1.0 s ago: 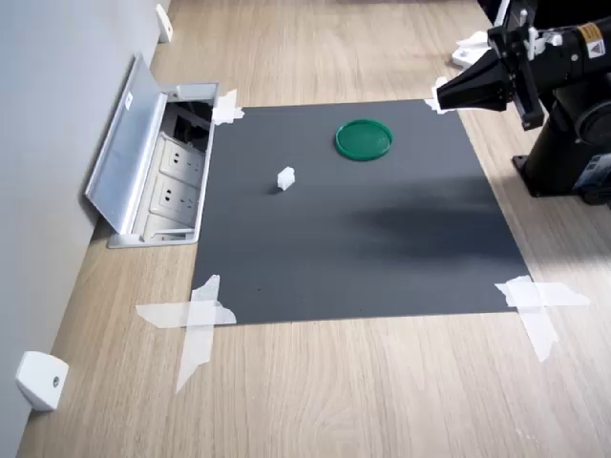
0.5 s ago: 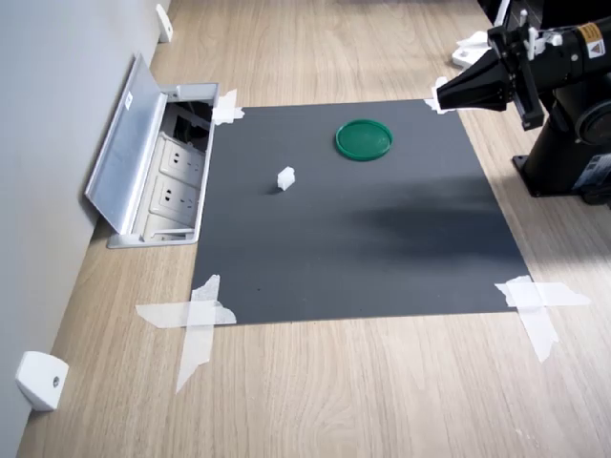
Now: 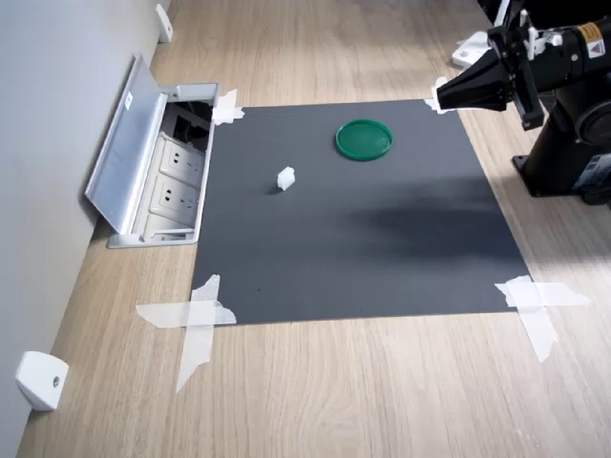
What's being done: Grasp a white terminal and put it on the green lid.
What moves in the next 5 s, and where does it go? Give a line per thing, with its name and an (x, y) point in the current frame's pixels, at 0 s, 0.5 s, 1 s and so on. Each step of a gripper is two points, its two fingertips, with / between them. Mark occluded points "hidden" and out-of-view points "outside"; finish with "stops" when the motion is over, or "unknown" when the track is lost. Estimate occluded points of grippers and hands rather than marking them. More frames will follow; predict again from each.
black robot gripper: (437, 93)/(441, 104) (437, 93)/(441, 104) (437, 94)/(441, 105) (417, 102)/(422, 111) (398, 110)/(404, 117) (370, 117)/(378, 126) (312, 122)/(326, 144) (284, 146)/(302, 173) (280, 164)/(296, 187) (280, 171)/(291, 189) (287, 172)/(294, 184)

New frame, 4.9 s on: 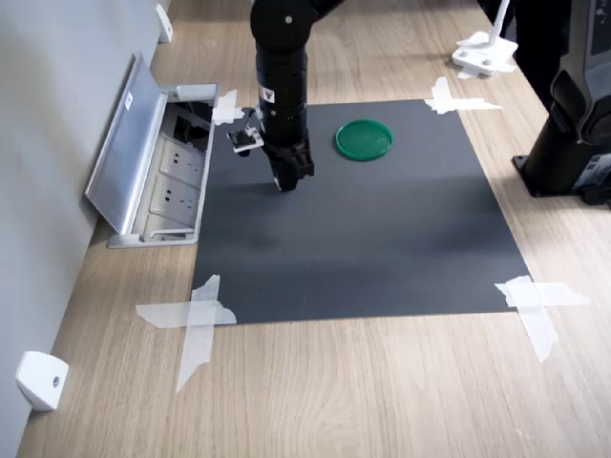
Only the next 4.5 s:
white terminal block: (284, 179) (313, 151) (380, 118) (378, 121) (372, 127) stops
black robot gripper: (281, 177)/(287, 190) (310, 150)/(319, 161) (377, 117)/(385, 127) (375, 120)/(382, 130) (368, 125)/(376, 135) (362, 113)/(377, 134) (372, 71)/(384, 86) (412, 39)/(419, 49) (456, 23)/(461, 36) (442, 64)/(446, 78)

